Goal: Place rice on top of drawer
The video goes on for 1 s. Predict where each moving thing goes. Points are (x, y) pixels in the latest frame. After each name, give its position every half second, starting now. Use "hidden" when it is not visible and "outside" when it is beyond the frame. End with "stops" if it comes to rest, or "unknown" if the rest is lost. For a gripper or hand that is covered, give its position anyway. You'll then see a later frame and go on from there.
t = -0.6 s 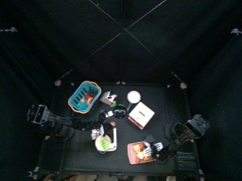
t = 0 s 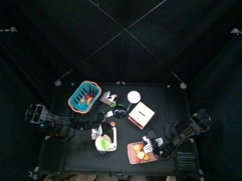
robot's right gripper: (147, 142) (145, 129) (141, 117)

